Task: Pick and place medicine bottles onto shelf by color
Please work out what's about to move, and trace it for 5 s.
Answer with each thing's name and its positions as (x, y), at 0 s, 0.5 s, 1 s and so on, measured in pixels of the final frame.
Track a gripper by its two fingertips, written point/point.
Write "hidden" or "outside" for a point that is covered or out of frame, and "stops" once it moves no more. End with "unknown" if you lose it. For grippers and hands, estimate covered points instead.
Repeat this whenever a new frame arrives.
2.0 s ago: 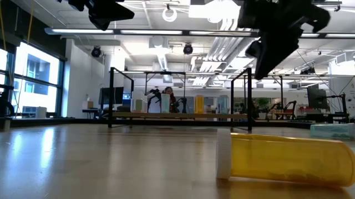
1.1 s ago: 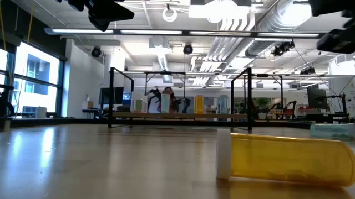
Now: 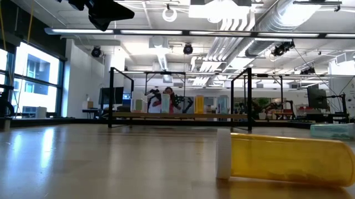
blue medicine bottle with white cap: hidden hidden hidden (345, 112) (255, 91) (185, 32) (178, 38) stops
robot's left gripper: (134, 14)/outside (134, 14)/outside (134, 14)/outside (133, 15)/outside (133, 14)/outside (138, 28)/(126, 24) (147, 39)/(138, 51) (170, 27)/(165, 51) (183, 16)/(178, 45) (189, 26)/(185, 52) (188, 33)/(186, 45)
robot's right gripper: outside outside outside outside (241, 84)/(240, 90) (173, 25)/(176, 38) (167, 37)/(171, 47) (167, 39)/(171, 49) (167, 39)/(171, 49) (167, 38)/(171, 48) (168, 36)/(172, 46)

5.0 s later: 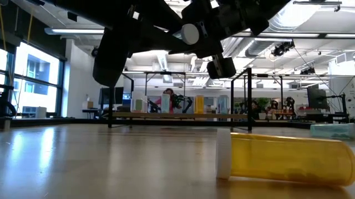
blue medicine bottle with white cap: (180, 37) (182, 38) (190, 50) (198, 62) (212, 60) (209, 62) (209, 63) (208, 64) (208, 65) (207, 65) (209, 67)
robot's left gripper: (188, 32)/(186, 46) (188, 32)/(187, 43) (188, 36)/(188, 44) (201, 55)/(204, 58) (218, 55)/(222, 54) (213, 57)/(217, 57) (213, 57)/(217, 57) (211, 58)/(216, 58) (211, 59)/(215, 59) stops
robot's right gripper: (168, 36)/(172, 46) (167, 33)/(173, 49) (169, 9)/(171, 30) outside/(208, 14) (224, 12)/(225, 27) (221, 34)/(226, 45) (215, 43)/(221, 54) (210, 49)/(216, 59) (209, 50)/(216, 60) (211, 52)/(215, 58) (211, 52)/(215, 58)

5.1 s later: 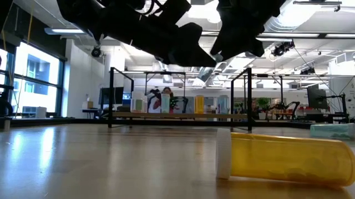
blue medicine bottle with white cap: (210, 68) (217, 54) (219, 46) (217, 59) (218, 89) (218, 99) (218, 100) (218, 101) stops
robot's left gripper: (207, 62)/(215, 64) (188, 46)/(197, 43) (186, 33)/(188, 22) (175, 44)/(172, 27) (176, 42)/(173, 24) (176, 42)/(173, 24) (176, 42)/(173, 24) (176, 42)/(172, 24) (176, 42)/(172, 24) (176, 43)/(172, 25) (172, 55)/(170, 43)
robot's right gripper: (213, 54)/(217, 60) (220, 43)/(223, 47) (221, 36)/(224, 39) (217, 53)/(217, 56) (218, 82)/(217, 83) (219, 91)/(218, 92) (217, 91)/(217, 92) (216, 95)/(216, 96) (216, 95)/(218, 96) (213, 86)/(215, 88) (206, 46)/(206, 52)

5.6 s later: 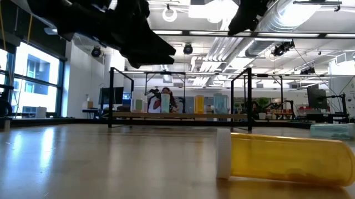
robot's left gripper: (174, 61)/(175, 53) (178, 57)/(183, 55) (190, 49)/(196, 48) (205, 78)/(214, 81) (206, 85)/(212, 87) (205, 85)/(206, 85) (206, 93)/(206, 93) (208, 90)/(208, 90) (205, 78)/(205, 78) (205, 98)/(205, 98) (212, 103)/(212, 103)
robot's right gripper: (229, 30)/(229, 36) (231, 30)/(232, 36) (233, 42)/(235, 46) (238, 48)/(241, 51) (239, 49)/(242, 52) stops

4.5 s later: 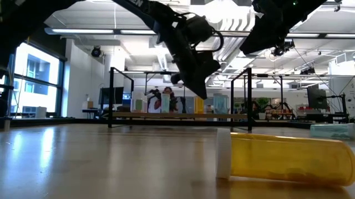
blue medicine bottle with white cap: (218, 103) (219, 103) (219, 103) (219, 103) (221, 103) (224, 103) stops
robot's left gripper: (205, 98)/(205, 98) (212, 103)/(212, 103) (212, 104)/(212, 104) (213, 104)/(213, 104) (214, 104)/(214, 104) (219, 98)/(219, 98) (219, 99)/(219, 99) (222, 98)/(222, 98) (221, 94)/(221, 94) (220, 75)/(220, 75) (211, 72)/(211, 72)
robot's right gripper: (240, 50)/(243, 54) (240, 50)/(243, 54) (241, 51)/(243, 55) (241, 51)/(243, 55) (241, 51)/(243, 55) (241, 52)/(244, 55) (241, 52)/(244, 55) (241, 52)/(244, 55) (242, 52)/(245, 56) (242, 52)/(245, 55) (242, 40)/(243, 45)

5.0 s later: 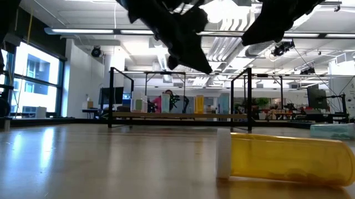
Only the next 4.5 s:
robot's left gripper: (211, 72)/(211, 72) (190, 53)/(190, 53) (162, 43)/(162, 43) (151, 34)/(151, 34) (152, 37)/(152, 37) (153, 50)/(153, 46) stops
robot's right gripper: (242, 40)/(243, 45) (243, 24)/(242, 33) outside/(238, 2) outside/(228, 2) (268, 16)/(248, 42) outside/(236, 31) outside (287, 23)/(257, 53) (325, 87)/(274, 110) (344, 161)/(288, 160)

